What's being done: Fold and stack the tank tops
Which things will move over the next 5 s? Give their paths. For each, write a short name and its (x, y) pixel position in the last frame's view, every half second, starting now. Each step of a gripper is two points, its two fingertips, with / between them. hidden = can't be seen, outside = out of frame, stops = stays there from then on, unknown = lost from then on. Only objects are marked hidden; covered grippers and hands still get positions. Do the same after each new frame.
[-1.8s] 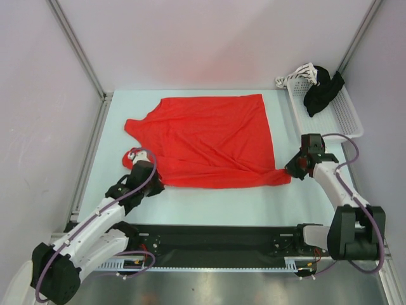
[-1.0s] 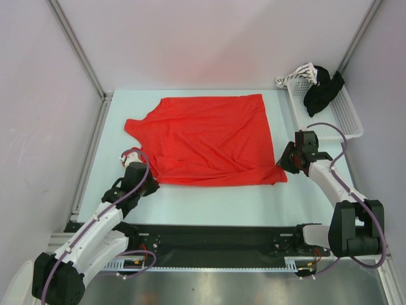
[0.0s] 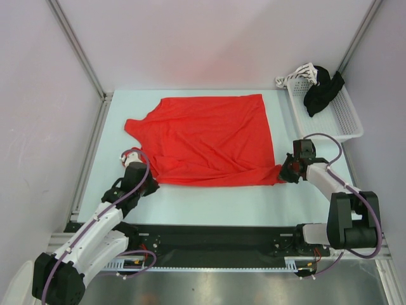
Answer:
red tank top: (208, 141) (207, 139) (211, 135) (208, 107) (205, 107) (223, 148) (231, 159) (223, 142) (222, 137) (229, 153) (262, 187)
robot's left gripper: (156, 182)/(156, 182) (155, 180)/(155, 180) (145, 154)/(145, 154) (131, 96)/(131, 96) (56, 91)/(56, 91) (88, 55)/(88, 55) (160, 83)/(160, 83) (177, 86)/(177, 86) (149, 50)/(149, 50) (88, 86)/(88, 86) (68, 68)/(68, 68)
robot's right gripper: (279, 178)/(279, 178) (284, 170)/(284, 170) (281, 155)/(281, 155) (282, 80)/(282, 80) (334, 78)/(334, 78) (344, 46)/(344, 46) (277, 70)/(277, 70) (278, 73)/(278, 73) (284, 48)/(284, 48) (335, 80)/(335, 80) (334, 65)/(334, 65)

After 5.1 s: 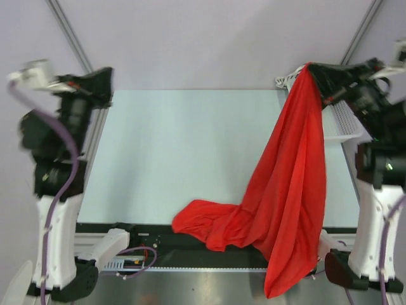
red tank top: (274, 198) (264, 203) (259, 206) (260, 206) (260, 206) (260, 206) (259, 204) (250, 188) (222, 144) (217, 155) (218, 168)
robot's left gripper: (109, 67)/(112, 66) (153, 133)/(168, 127) (231, 178)/(242, 175) (250, 195)/(258, 188) (254, 203)/(262, 195) (250, 204)/(256, 197) (252, 197)/(252, 197) (210, 147)/(210, 147) (148, 85)/(148, 85) (149, 114)/(149, 114) (176, 156)/(176, 156)
robot's right gripper: (310, 62)/(310, 62) (287, 93)/(287, 93) (291, 93)/(291, 93) (294, 95)/(294, 95) (296, 96)/(296, 96) (296, 96)/(296, 96) (297, 96)/(297, 96) (296, 91)/(296, 91) (302, 61)/(302, 61) (301, 90)/(301, 90) (288, 137)/(288, 137)

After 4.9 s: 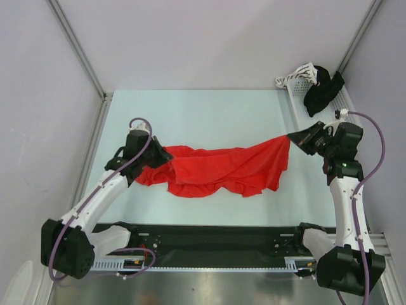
red tank top: (218, 168) (218, 168) (218, 168) (218, 168) (218, 168) (219, 167) (212, 155) (160, 160) (148, 222) (196, 189) (221, 153)
robot's left gripper: (172, 157)/(172, 157) (179, 150)/(183, 149) (182, 158)/(195, 157) (183, 166)/(192, 166) (185, 169)/(190, 170) (187, 170)/(187, 170) (158, 117)/(158, 117) (60, 84)/(60, 84) outside (123, 66)/(123, 66) (170, 88)/(170, 88)
robot's right gripper: (289, 135)/(289, 135) (289, 136)/(289, 136) (289, 135)/(289, 135) (289, 135)/(289, 135) (289, 135)/(289, 135) (289, 135)/(289, 135) (298, 102)/(298, 102) (331, 75)/(331, 75) outside (306, 57)/(306, 57) (286, 70)/(286, 70)

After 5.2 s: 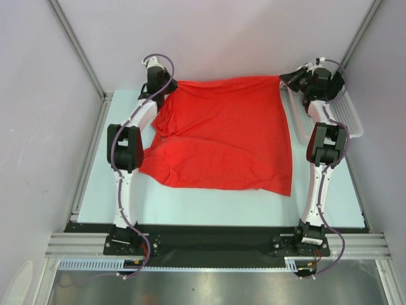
red tank top: (223, 135) (223, 138) (223, 145) (223, 147) stops
robot's left gripper: (175, 82)/(175, 82) (175, 84)/(175, 84) (175, 98)/(175, 98) (174, 114)/(174, 114) (173, 121)/(173, 121) (177, 130)/(177, 130) (169, 124)/(174, 123) (158, 143)/(175, 136) (155, 174)/(170, 166) (155, 181)/(170, 172) (160, 181)/(171, 174)
robot's right gripper: (281, 76)/(281, 76) (281, 82)/(281, 82) (282, 98)/(282, 98) (285, 108)/(285, 108) (286, 112)/(286, 112) (286, 117)/(286, 117) (286, 115)/(289, 118) (279, 125)/(287, 131) (285, 175)/(292, 182) (284, 190)/(290, 197) (293, 194)/(293, 194)

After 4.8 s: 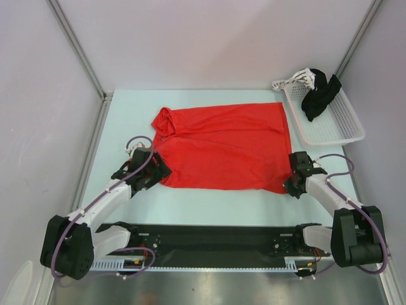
robot's left gripper: (157, 180)/(170, 171) (167, 181)/(173, 177) (175, 179)/(175, 178) (173, 180)/(173, 180) (173, 183)/(173, 183) (173, 181)/(173, 181) (174, 181)/(174, 181) (174, 182)/(174, 182) (169, 185)/(171, 184) (167, 183)/(174, 181) (169, 182)/(176, 180)
robot's right gripper: (289, 192)/(289, 192) (297, 193)/(297, 193) (296, 195)/(296, 195) (296, 192)/(299, 196) (292, 182)/(297, 186) (290, 183)/(295, 187) (292, 187)/(297, 192) (292, 192)/(297, 197) (296, 193)/(296, 193) (293, 190)/(298, 195) (292, 181)/(297, 186)

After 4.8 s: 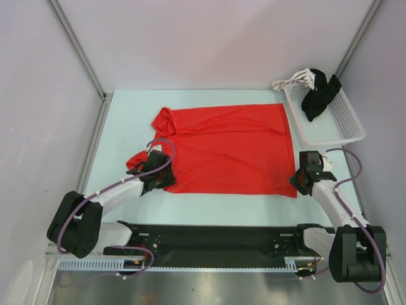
robot's left gripper: (168, 182)/(175, 180) (170, 181)/(176, 179) (170, 181)/(176, 179) (171, 181)/(176, 179) (174, 178)/(174, 178) (171, 176)/(171, 176) (170, 180)/(170, 180) (170, 180)/(170, 180) (170, 180)/(170, 180) (168, 180)/(168, 180) (168, 175)/(168, 175)
robot's right gripper: (293, 183)/(298, 187) (291, 182)/(295, 186) (294, 182)/(294, 182) (295, 178)/(295, 178) (294, 178)/(294, 178) (297, 179)/(297, 179) (290, 182)/(293, 185) (289, 183)/(295, 189) (294, 185)/(294, 185) (296, 181)/(296, 181) (296, 166)/(296, 166)

